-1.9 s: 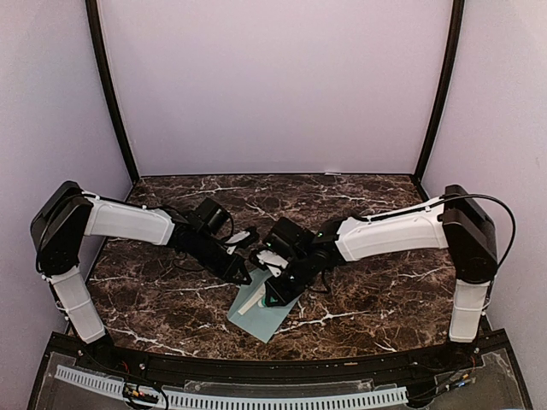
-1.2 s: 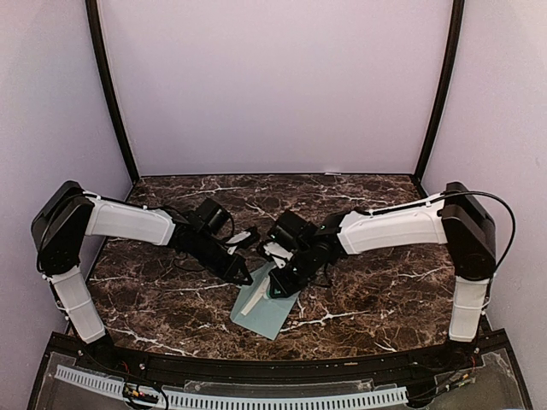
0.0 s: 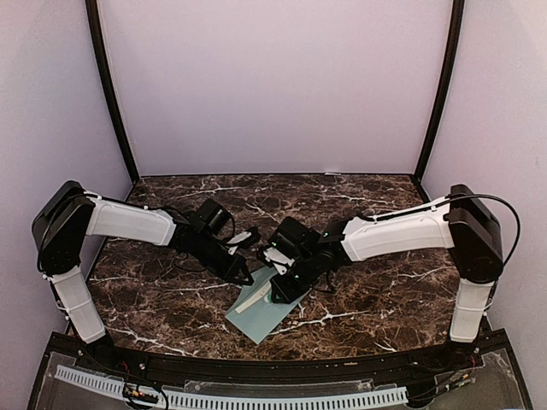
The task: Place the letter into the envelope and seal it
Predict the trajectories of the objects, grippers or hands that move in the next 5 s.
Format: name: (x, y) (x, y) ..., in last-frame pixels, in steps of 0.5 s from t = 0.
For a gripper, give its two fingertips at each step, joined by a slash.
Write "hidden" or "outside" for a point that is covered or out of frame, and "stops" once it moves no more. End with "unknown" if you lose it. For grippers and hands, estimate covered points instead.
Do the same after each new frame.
green and white glue stick: (277, 296) (274, 300) (276, 296) (283, 286) (288, 280) (288, 277) (283, 273) (283, 275) (280, 283) (276, 292) (274, 294)
robot's right gripper: (275, 301)/(280, 298) (271, 306)/(276, 303) (276, 299)/(281, 297) (282, 289)/(288, 287) (286, 282)/(292, 279) (286, 281)/(291, 279) (279, 273)/(284, 271) (277, 276)/(282, 274) (280, 283)/(285, 281) (271, 298)/(276, 295) (271, 298)/(276, 296)

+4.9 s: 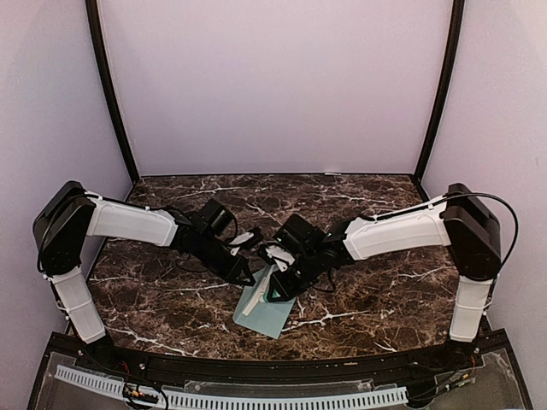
teal envelope: (268, 299) (268, 298) (268, 298) (266, 301) (266, 301) (267, 297) (265, 291) stops
folded white letter: (260, 293) (260, 293) (260, 293) (259, 295) (259, 294) (259, 291) (256, 285) stops
green and white glue stick: (273, 296) (280, 285) (285, 280) (280, 294) (278, 296) (283, 284) (289, 266) (305, 252) (308, 241) stops
robot's left gripper: (252, 283)/(252, 283) (252, 283)/(252, 283) (253, 283)/(253, 283) (253, 283)/(253, 283) (253, 283)/(253, 283) (253, 283)/(253, 283) (250, 280)/(251, 280) (233, 262)/(245, 264) (223, 251)/(231, 251) (242, 272)/(247, 273) (253, 275)/(257, 276)
robot's right gripper: (271, 299)/(276, 297) (277, 287)/(283, 285) (280, 283)/(285, 281) (276, 299)/(281, 296) (274, 303)/(279, 300) (281, 288)/(286, 287) (280, 282)/(286, 281) (305, 256)/(310, 256) (306, 241)/(311, 241) stops

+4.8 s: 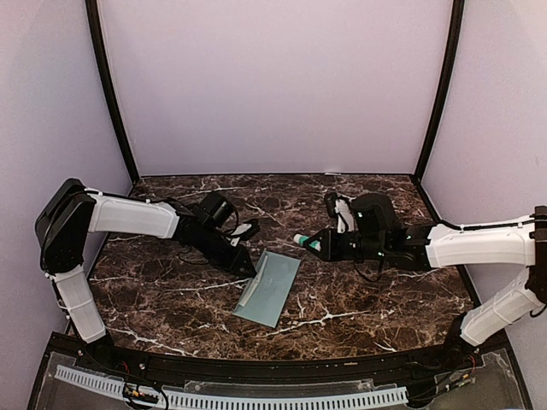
green and white glue stick: (309, 243) (308, 245) (308, 246) (309, 248) (309, 249) (309, 249) (305, 256) (296, 262) (286, 269) (279, 271) (282, 264)
robot's left gripper: (250, 274)/(254, 275) (261, 279)/(263, 280) (267, 287)/(268, 287) (267, 287)/(267, 287) (265, 285)/(265, 285) (263, 289)/(263, 290) (264, 289)/(264, 290) (264, 289)/(264, 289) (259, 296)/(259, 296) (259, 297)/(259, 297) (267, 286)/(267, 286)
robot's right gripper: (306, 243)/(311, 243) (304, 246)/(309, 246) (305, 248)/(310, 248) (306, 249)/(311, 249) (306, 249)/(311, 250) (306, 250)/(311, 250) (303, 253)/(308, 253) (292, 266)/(296, 266) (283, 274)/(287, 274) (273, 275)/(277, 275) (279, 261)/(284, 262)

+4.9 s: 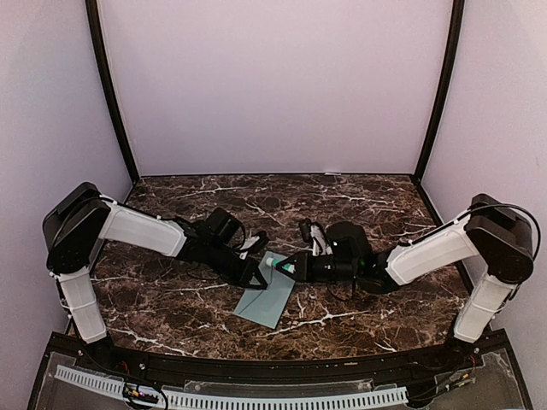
green and white glue stick: (281, 266) (285, 261) (292, 257) (293, 257) (295, 256) (297, 255) (297, 255) stops
robot's left gripper: (265, 287)/(265, 287) (268, 290)/(268, 290) (271, 284)/(271, 284) (272, 285)/(272, 285) (275, 280)/(275, 280) (276, 279)/(276, 279) (277, 276)/(277, 276) (277, 276)/(277, 276) (276, 286)/(276, 286) (275, 290)/(275, 290) (273, 277)/(273, 277)
robot's right gripper: (277, 267)/(282, 267) (282, 262)/(286, 263) (289, 257)/(293, 258) (290, 258)/(295, 259) (293, 254)/(298, 255) (294, 256)/(299, 257) (295, 255)/(300, 256) (296, 255)/(301, 256) stops

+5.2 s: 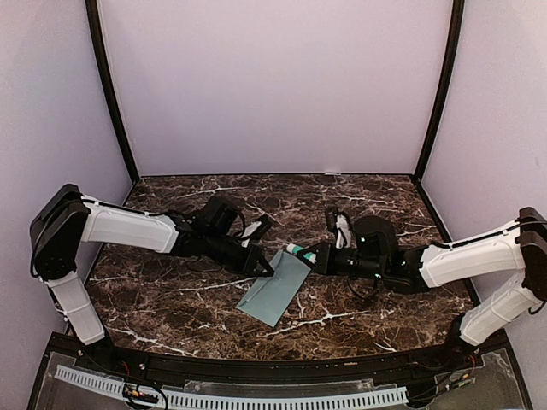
green and white glue stick: (302, 253) (303, 255) (303, 255) (302, 256) (302, 257) (302, 258) (299, 260) (289, 260) (280, 260) stops
robot's left gripper: (272, 274)/(272, 274) (267, 278)/(267, 278) (260, 259)/(260, 259) (262, 278)/(263, 278) (271, 279)/(271, 279) (276, 280)/(276, 280) (274, 283)/(274, 283) (273, 285)/(273, 285) stops
robot's right gripper: (300, 253)/(304, 254) (300, 255)/(305, 255) (300, 255)/(305, 256) (300, 257)/(304, 257) (299, 257)/(304, 258) (300, 258)/(305, 259) (298, 261)/(302, 262) (288, 262)/(292, 263) (277, 259)/(281, 261) stops

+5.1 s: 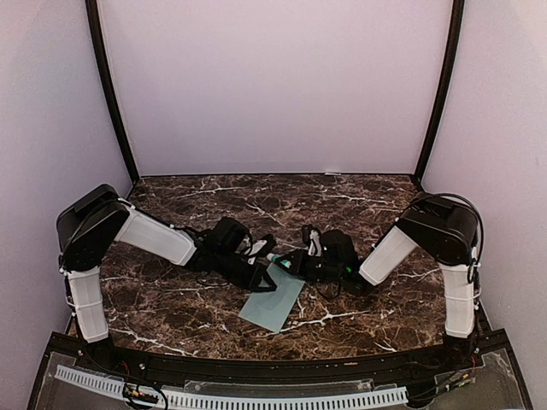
green and white glue stick: (280, 261) (281, 261) (282, 261) (282, 261) (282, 261) (282, 257) (284, 243) (285, 228) (293, 211) (281, 196) (277, 201)
robot's left gripper: (274, 289)/(274, 289) (270, 296)/(270, 296) (270, 296)/(270, 296) (279, 287)/(279, 287) (282, 276)/(285, 277) (283, 276)/(285, 277) (278, 285)/(279, 286) (268, 258)/(274, 259) (248, 213)/(258, 208) (259, 204)/(262, 191) (267, 201)/(269, 189)
robot's right gripper: (277, 261)/(281, 263) (278, 261)/(281, 263) (278, 261)/(281, 263) (278, 260)/(281, 262) (278, 260)/(282, 262) (279, 260)/(282, 262) (279, 259)/(283, 261) (280, 242)/(284, 243) (291, 211)/(295, 212) (278, 192)/(283, 192) (266, 198)/(272, 197)

